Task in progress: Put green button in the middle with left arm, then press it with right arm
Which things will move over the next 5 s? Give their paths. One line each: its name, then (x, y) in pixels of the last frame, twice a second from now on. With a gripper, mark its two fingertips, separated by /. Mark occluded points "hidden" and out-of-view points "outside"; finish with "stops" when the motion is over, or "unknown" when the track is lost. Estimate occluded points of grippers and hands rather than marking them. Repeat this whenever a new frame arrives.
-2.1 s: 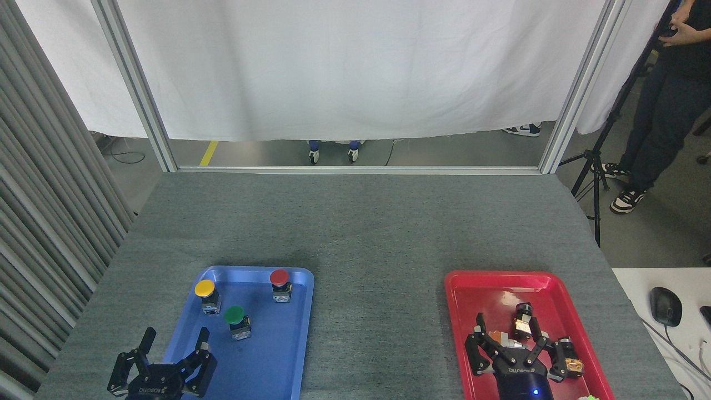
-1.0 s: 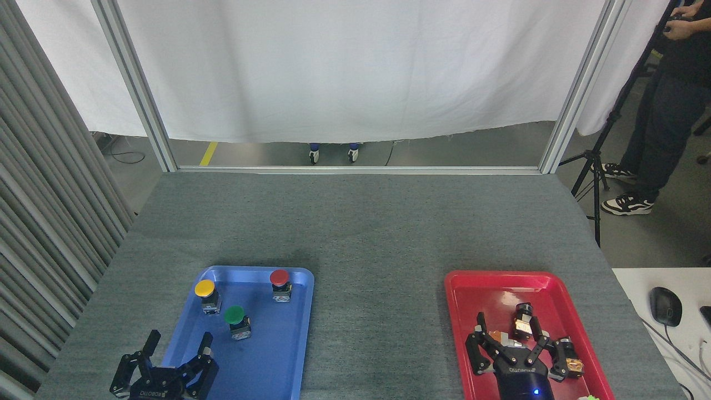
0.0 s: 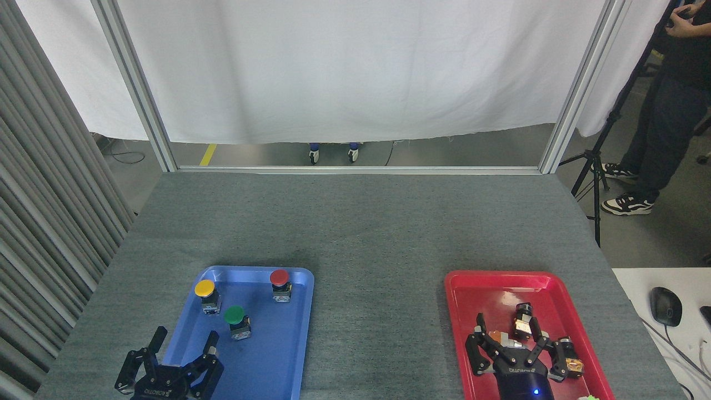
green push button: (238, 323) (238, 323) (238, 323) (238, 323) (238, 323) (238, 323) (236, 323) (282, 322) (363, 318) (378, 322) (374, 326)
robot's left gripper: (164, 323)/(211, 327) (163, 320)/(210, 324) (163, 319)/(210, 323) (184, 324)/(229, 329) (222, 327)/(264, 327) (219, 318)/(261, 317) (229, 313)/(246, 312) (255, 306)/(258, 306) (377, 309)/(380, 312) (377, 310)/(388, 320) (371, 309)/(404, 338)

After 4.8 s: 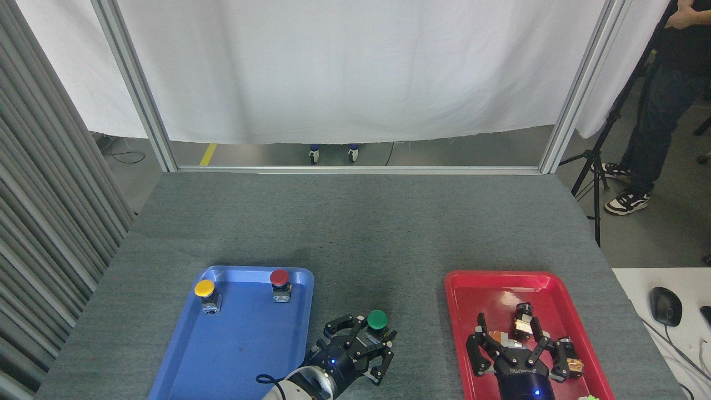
robot's left gripper: (366, 307)/(399, 335) (329, 301)/(368, 326) (218, 311)/(266, 317) (204, 310)/(253, 315) (201, 308)/(250, 313) (199, 307)/(249, 312) stops
robot's right gripper: (531, 317)/(482, 314) (531, 317)/(482, 314) (531, 318)/(482, 315) (531, 317)/(482, 314) (531, 317)/(482, 314) (478, 312)/(478, 312) (421, 305)/(421, 305) (376, 303)/(376, 303) (363, 314)/(363, 314) stops

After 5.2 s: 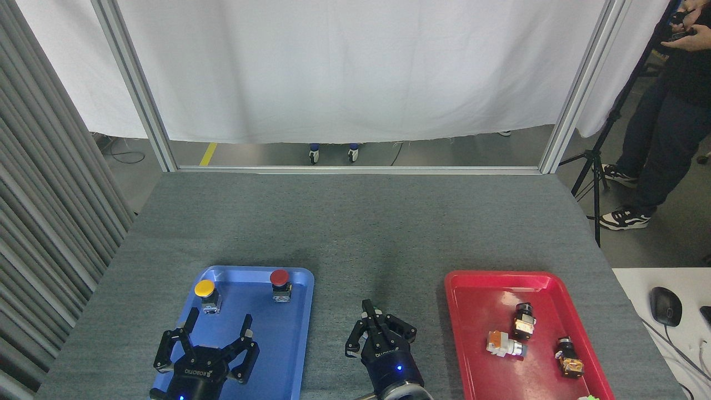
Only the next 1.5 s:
robot's right gripper: (366, 303)/(366, 303) (448, 287)/(403, 292) (505, 310)/(459, 311) (526, 316)/(478, 318)

